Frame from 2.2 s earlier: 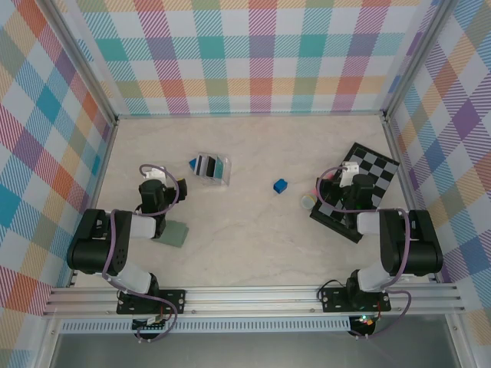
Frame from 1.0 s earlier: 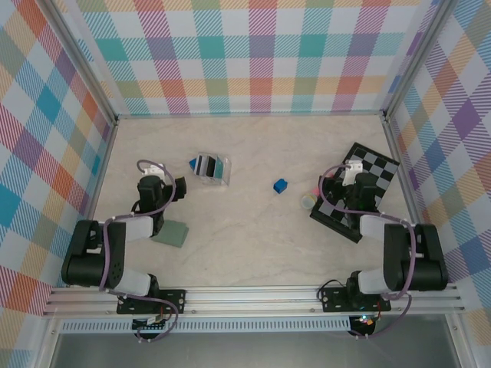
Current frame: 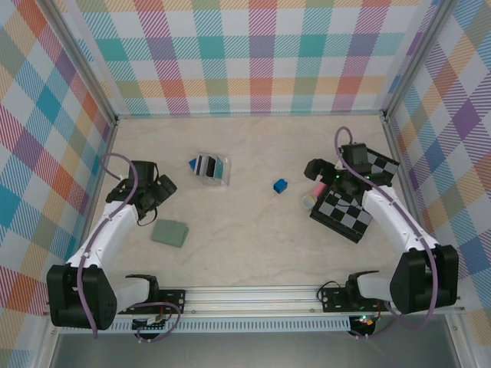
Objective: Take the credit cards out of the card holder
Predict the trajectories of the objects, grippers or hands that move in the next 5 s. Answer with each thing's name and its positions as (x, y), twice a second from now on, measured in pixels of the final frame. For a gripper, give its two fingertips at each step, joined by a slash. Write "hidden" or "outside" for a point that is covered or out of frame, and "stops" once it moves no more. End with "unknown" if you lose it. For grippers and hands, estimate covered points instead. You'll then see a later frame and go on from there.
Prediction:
green card holder: (170, 233) (170, 233) (189, 228) (208, 223) (227, 218) (228, 218) (229, 217) (222, 216) (207, 214) (209, 209) (233, 208)
robot's left gripper: (145, 202)/(172, 194) (151, 238)/(171, 226) (162, 234)/(174, 228) (203, 218)/(211, 217) (210, 209)/(220, 207) (210, 220)/(218, 217) (215, 218)/(222, 214) (221, 214)/(226, 211) (204, 202)/(207, 202) (205, 199)/(208, 201) (238, 198)/(246, 205)
robot's right gripper: (311, 171)/(335, 182) (275, 177)/(300, 183) (264, 181)/(289, 186) (257, 184)/(280, 187) (245, 203)/(257, 204) (240, 212)/(247, 213) (242, 216)/(247, 216) (243, 216)/(248, 216) (248, 188)/(264, 189) (273, 185)/(297, 188) (310, 190)/(333, 201)

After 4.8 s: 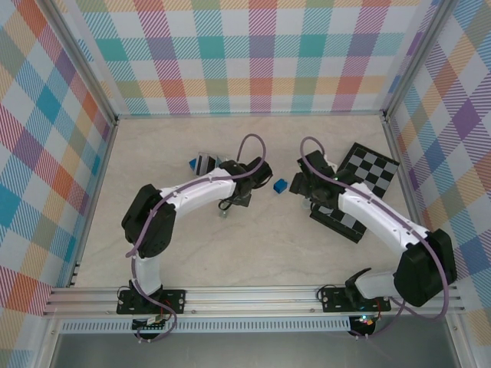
green card holder: (226, 204) (244, 215) (244, 214) (246, 216) (248, 226) (249, 229) (246, 229) (241, 226) stops
robot's left gripper: (230, 195)/(232, 197) (233, 203)/(252, 214) (195, 218)/(220, 217) (192, 219)/(218, 216) (199, 226)/(222, 223) (211, 235)/(230, 230) (228, 235)/(238, 231) (228, 228)/(234, 226) (225, 227)/(232, 225) (229, 228)/(234, 226) (231, 227)/(235, 226)
robot's right gripper: (300, 185)/(324, 194) (296, 190)/(314, 196) (237, 192)/(256, 190) (245, 199)/(263, 195) (264, 215)/(279, 211) (254, 220)/(268, 218) (255, 226)/(265, 225) (246, 227)/(254, 227) (248, 220)/(258, 220) (241, 220)/(249, 219) (240, 219)/(249, 219)

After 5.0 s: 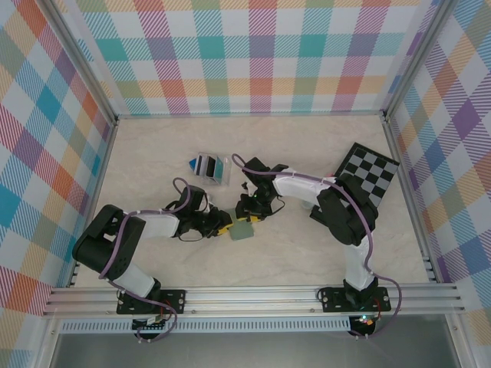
robot's left gripper: (231, 227)/(235, 226) (233, 223)/(234, 223) (232, 223)/(233, 223) (232, 222)/(232, 222) (224, 224)/(232, 222) (203, 216)/(224, 210) (195, 229)/(217, 221) (189, 233)/(212, 225) (201, 231)/(220, 225) (220, 227)/(232, 224) (230, 220)/(238, 218)
robot's right gripper: (240, 219)/(249, 219) (239, 218)/(250, 218) (244, 216)/(251, 216) (252, 213)/(254, 213) (257, 214)/(263, 214) (255, 214)/(256, 214) (242, 210)/(243, 210) (244, 212)/(245, 212) (269, 222)/(270, 222) (271, 222)/(271, 221) (261, 222)/(261, 222)

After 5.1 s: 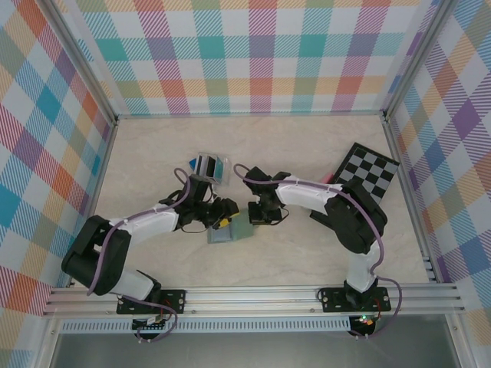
robot's left gripper: (232, 218)/(240, 217) (238, 217)/(245, 215) (239, 216)/(244, 215) (234, 215)/(240, 214) (208, 220)/(219, 218) (213, 226)/(221, 224) (216, 225)/(223, 223) (220, 222)/(226, 220) (211, 227)/(219, 225) (213, 226)/(222, 224) (218, 223)/(224, 221)
robot's right gripper: (259, 222)/(260, 222) (258, 218)/(264, 219) (254, 212)/(258, 212) (248, 225)/(250, 226) stops

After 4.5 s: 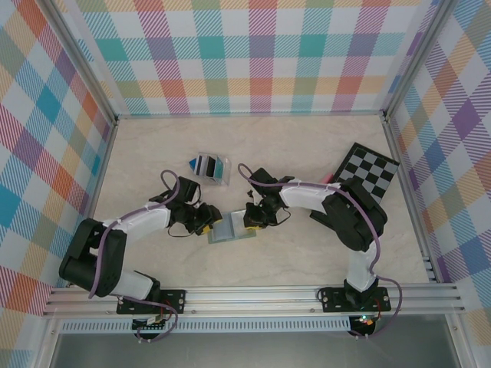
robot's left gripper: (213, 226)/(222, 224) (218, 223)/(224, 222) (227, 221)/(232, 220) (233, 221)/(239, 220) (229, 220)/(240, 218) (224, 219)/(238, 217) (220, 221)/(232, 219) (217, 225)/(226, 223) stops
robot's right gripper: (248, 226)/(251, 226) (248, 226)/(251, 227) (248, 226)/(250, 226) (251, 218)/(255, 219) (250, 215)/(259, 216) (247, 214)/(257, 216) (247, 219)/(255, 221) (246, 220)/(252, 221) (245, 222)/(251, 223) (245, 223)/(252, 224) (238, 221)/(245, 222)

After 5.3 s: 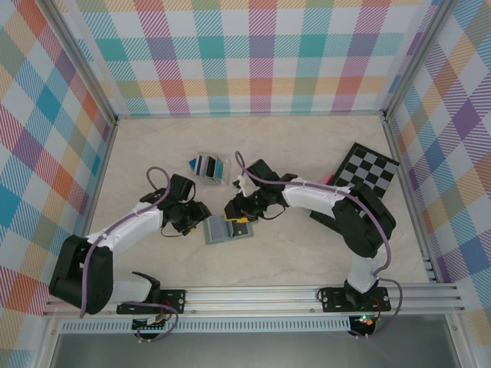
black credit card: (239, 225) (243, 223) (243, 223) (243, 223) (243, 223) (244, 224) (245, 224) (245, 223) (246, 221) stops
robot's left gripper: (195, 224)/(208, 221) (183, 224)/(199, 219) (201, 220)/(211, 218) (215, 223)/(220, 222) (214, 231)/(217, 230) (215, 231)/(217, 230) (215, 231)/(217, 230) (214, 231)/(216, 230) (223, 219)/(226, 218) (225, 227)/(228, 227) (220, 222)/(229, 220)
robot's right gripper: (226, 218)/(233, 219) (211, 223)/(220, 225) (222, 211)/(233, 212) (236, 220)/(242, 221) (233, 222)/(238, 222) (231, 224)/(236, 225) (234, 225)/(235, 225) (244, 223)/(244, 223) (245, 221)/(245, 221) (249, 220)/(249, 220) (257, 209)/(257, 209)

